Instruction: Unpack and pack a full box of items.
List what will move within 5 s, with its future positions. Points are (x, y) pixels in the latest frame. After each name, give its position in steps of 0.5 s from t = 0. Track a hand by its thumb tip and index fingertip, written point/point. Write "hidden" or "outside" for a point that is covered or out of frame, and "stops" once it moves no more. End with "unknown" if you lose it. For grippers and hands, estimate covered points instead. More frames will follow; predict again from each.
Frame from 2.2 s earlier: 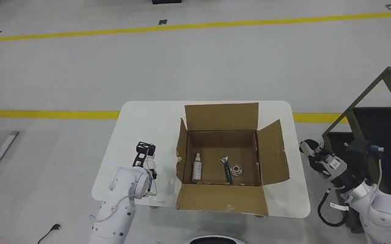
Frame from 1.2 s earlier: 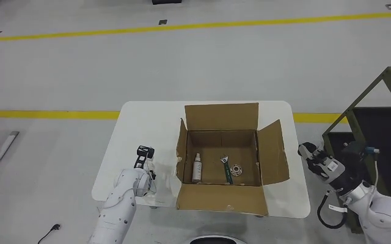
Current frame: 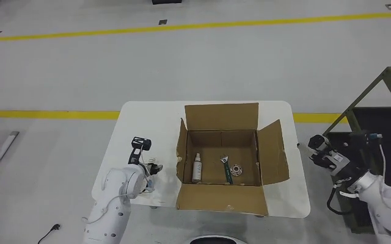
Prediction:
open cardboard box: (227, 159) (227, 159) (227, 157) (236, 157) stops
white spray bottle: (197, 169) (197, 169) (197, 170) (204, 170) stops
green-handled adjustable wrench: (227, 170) (227, 170) (228, 170) (236, 169) (236, 169) (236, 169) (236, 169) (236, 169) (236, 169) hidden hidden
round metal flange: (236, 170) (236, 170) (237, 169) (244, 168) (244, 168) (244, 168) (244, 168) (244, 168) (244, 168) hidden hidden
right robot hand: (298, 145)/(309, 146) (276, 152)/(288, 152) (278, 151)/(287, 152) (285, 146)/(293, 146) (268, 143)/(286, 141) (256, 144)/(268, 142) (246, 146)/(251, 144) (235, 148)/(240, 145) (230, 149)/(235, 146) (221, 155)/(227, 153) (212, 159)/(219, 156)

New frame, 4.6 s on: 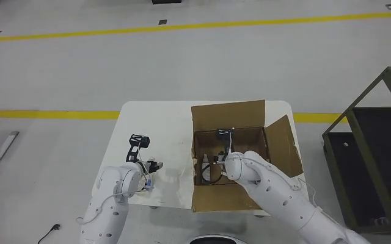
white spray bottle: (206, 170) (206, 170) (206, 170) (208, 170) hidden hidden hidden (225, 165) (223, 164) (221, 162) (219, 161)
right robot hand: (219, 156)/(225, 154) (210, 159)/(217, 157) (203, 163)/(211, 160) (204, 164)/(213, 162) (207, 161)/(216, 159) (212, 161)/(222, 159) (215, 162)/(225, 159) (218, 162)/(228, 159) (219, 162)/(229, 159) (216, 161)/(227, 158) (214, 161)/(225, 157)

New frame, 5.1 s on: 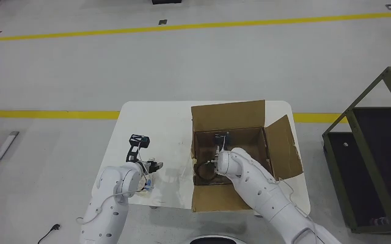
white spray bottle: (218, 160) (225, 150) (240, 141) (288, 139) (324, 144) (316, 172) (305, 192) (295, 194) (289, 196) stops
right robot hand: (214, 160)/(224, 157) (220, 151)/(231, 146) (233, 142)/(246, 138) (279, 139)/(297, 137) (314, 142)/(335, 143) (308, 171)/(324, 169) (298, 191)/(312, 187) (289, 193)/(301, 189) (283, 194)/(294, 191) (281, 194)/(294, 190) (293, 185)/(305, 182)

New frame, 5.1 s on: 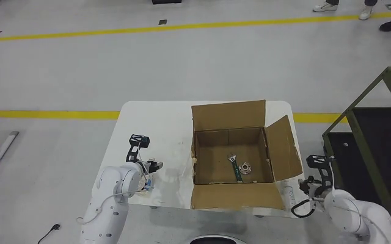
right robot hand: (299, 181)/(310, 178) (311, 159)/(313, 167) (261, 159)/(266, 157) (251, 158)/(258, 154) (244, 158)/(251, 153) (240, 158)/(249, 155) (236, 159)/(247, 157) (240, 165)/(250, 163) (239, 167)/(250, 164) stops

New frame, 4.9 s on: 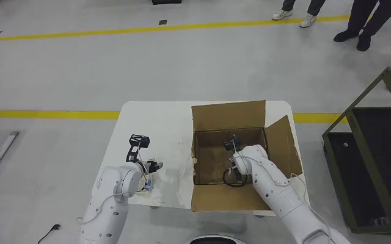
right robot hand: (238, 167)/(247, 164) (237, 167)/(247, 164) (235, 167)/(246, 164) (233, 169)/(243, 166) (231, 171)/(242, 168) (229, 173)/(240, 170) (226, 174)/(237, 170) (223, 173)/(234, 170) stops

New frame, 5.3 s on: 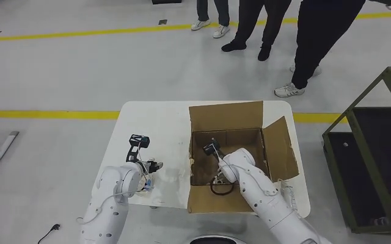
green-handled adjustable wrench: hidden hidden hidden hidden hidden hidden hidden hidden (243, 147) (256, 138) (257, 137)
right robot hand: (224, 169)/(235, 166) (227, 168)/(238, 165) (229, 167)/(239, 165) (229, 167)/(237, 165) (229, 168)/(236, 165) (229, 165)/(235, 163) (230, 160)/(236, 157) (232, 153)/(239, 150) (238, 146)/(245, 142) (250, 134)/(258, 132) (251, 133)/(259, 131)

